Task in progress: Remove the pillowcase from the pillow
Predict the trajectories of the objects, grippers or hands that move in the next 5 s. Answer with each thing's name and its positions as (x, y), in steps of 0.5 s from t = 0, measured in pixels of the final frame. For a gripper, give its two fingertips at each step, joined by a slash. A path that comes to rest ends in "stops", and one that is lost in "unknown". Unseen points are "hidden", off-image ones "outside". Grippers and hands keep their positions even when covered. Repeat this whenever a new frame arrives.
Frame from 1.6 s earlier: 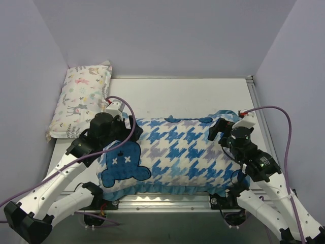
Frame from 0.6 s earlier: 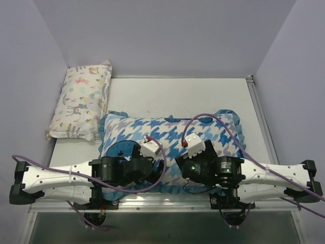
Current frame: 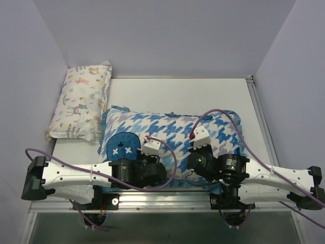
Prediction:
blue-ruffled pillowcase: (172, 149) (168, 141) (165, 133) (164, 129) (164, 128) (164, 128) (166, 126) stops
robot's left gripper: (151, 156)/(151, 156) (161, 139)/(161, 139) (145, 114)/(145, 114) (145, 109)/(145, 109) (145, 109)/(145, 109) (144, 107)/(144, 107) (149, 76)/(153, 75) (149, 87)/(166, 88) (171, 112)/(187, 118) (179, 116)/(195, 123) (168, 116)/(168, 116)
robot's right gripper: (195, 148)/(197, 148) (189, 135)/(202, 128) (191, 144)/(211, 130) (187, 155)/(206, 144) (183, 155)/(197, 150) (184, 145)/(186, 144) (181, 110)/(182, 110) (175, 107)/(185, 108) (188, 105)/(203, 107) (199, 128)/(214, 132) (204, 130)/(220, 135)

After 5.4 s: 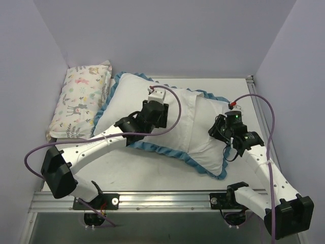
blue-ruffled pillowcase: (167, 124) (167, 124) (166, 122) (164, 121) (163, 120) (158, 113) (157, 112) stops
robot's left gripper: (155, 115)/(165, 117) (186, 119)/(202, 124) (196, 115)/(214, 120) (198, 122)/(199, 123) (191, 113)/(191, 113) (181, 100)/(181, 100) (173, 99)/(173, 99) (173, 110)/(173, 110) (177, 115)/(192, 121) (185, 126)/(201, 132) (192, 120)/(192, 120)
robot's right gripper: (209, 131)/(214, 133) (205, 132)/(219, 138) (213, 140)/(214, 140) (211, 138)/(216, 141) (208, 136)/(213, 138) (213, 133)/(214, 133) (210, 134)/(211, 134) (204, 139)/(205, 140) (204, 141)/(205, 141) (204, 141)/(205, 142) (205, 138)/(206, 139)

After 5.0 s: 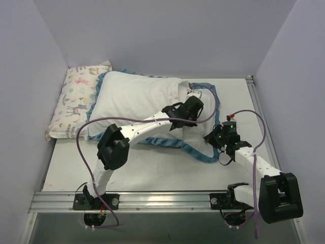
blue-ruffled pillowcase: (155, 113) (155, 110) (155, 109) (155, 113) (155, 119) (154, 122) (153, 124) (149, 127) (153, 128) (157, 127) (159, 125)
plain white pillow: (153, 110) (153, 107) (152, 106) (151, 109) (149, 112) (150, 114) (151, 116) (152, 120) (164, 118) (168, 116) (168, 115)
robot's left gripper: (192, 121)/(192, 121) (187, 110)/(187, 110) (185, 108)/(185, 108) (183, 108)/(183, 108) (171, 125)/(171, 125) (175, 130)/(175, 130) (167, 136)/(167, 136) (162, 141)/(162, 141) (191, 119)/(191, 119) (199, 118)/(199, 118) (201, 118)/(201, 118)
robot's right gripper: (205, 138)/(206, 139) (202, 134)/(203, 134) (201, 135)/(202, 135) (201, 140)/(202, 141) (199, 135)/(204, 137) (196, 124)/(207, 126) (214, 124)/(215, 125) (199, 123)/(200, 124) (213, 116)/(221, 126) (230, 110)/(239, 124) (223, 109)/(233, 122)

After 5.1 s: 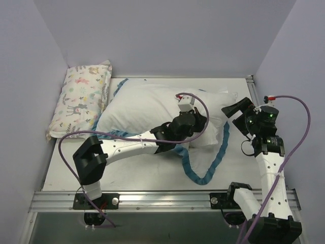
plain white pillow: (168, 114) (172, 118) (172, 119) (174, 119) (176, 116) (179, 115) (182, 114) (182, 114) (177, 117) (178, 119) (180, 124)
robot's left gripper: (206, 118)/(206, 118) (205, 115)/(217, 115) (165, 109)/(181, 110) (161, 122)/(166, 122) (141, 111)/(141, 111) (129, 117)/(140, 115) (115, 142)/(130, 138) (120, 136)/(120, 136) (88, 121)/(88, 121) (91, 112)/(103, 105) (122, 98)/(137, 95)
robot's right gripper: (222, 109)/(233, 121) (219, 119)/(231, 130) (209, 131)/(225, 138) (210, 134)/(211, 134) (219, 121)/(221, 122) (222, 119)/(224, 120) (228, 115)/(230, 117) (228, 115)/(230, 116) (227, 114)/(229, 115) (227, 111)/(237, 117) (217, 100)/(235, 108)

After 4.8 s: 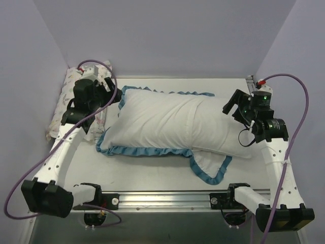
blue-ruffled pillowcase: (160, 128) (160, 128) (161, 130) (164, 133) (164, 135) (160, 134) (123, 123) (144, 126) (149, 129) (149, 132) (143, 129)
plain white pillow: (180, 124) (181, 124) (182, 126) (185, 129) (186, 131) (181, 129) (134, 116) (157, 118) (162, 122) stops
robot's left gripper: (108, 96)/(122, 92) (131, 93)/(145, 90) (128, 94)/(142, 91) (124, 90)/(137, 86) (133, 109)/(143, 106) (128, 100)/(128, 100) (80, 97)/(80, 97) (108, 105)/(108, 105) (111, 110)/(111, 110) (115, 111)/(115, 111) (100, 102)/(100, 102)
robot's right gripper: (224, 107)/(241, 116) (210, 109)/(220, 113) (215, 110)/(216, 111) (217, 110)/(219, 110) (216, 111)/(218, 111) (218, 111)/(219, 112) (240, 97)/(241, 98) (192, 91)/(207, 93) (177, 72)/(195, 71) (186, 92)/(187, 92) (213, 91)/(214, 92)

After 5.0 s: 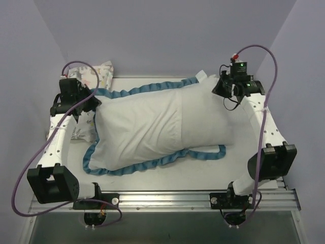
blue-ruffled pillowcase: (143, 129) (125, 135) (134, 135) (142, 136) (142, 141) (136, 138) (145, 136) stops
plain white pillow: (162, 122) (142, 127) (153, 127) (164, 129) (160, 131) (160, 129) (167, 129) (167, 129) (168, 124) stops
robot's left gripper: (99, 102)/(99, 102) (83, 108)/(83, 108) (97, 108)/(97, 108) (101, 107)/(101, 107) (88, 109)/(88, 109) (108, 102)/(108, 102) (120, 100)/(134, 98) (125, 132)/(142, 132) (137, 155)/(154, 159) (139, 160)/(154, 163) (145, 158)/(145, 158)
robot's right gripper: (213, 91)/(215, 92) (221, 89)/(226, 91) (170, 103)/(186, 101) (188, 105)/(190, 106) (220, 103)/(222, 104) (221, 103)/(225, 104) (191, 129)/(210, 127) (194, 129)/(196, 129) (193, 122)/(195, 123) stops

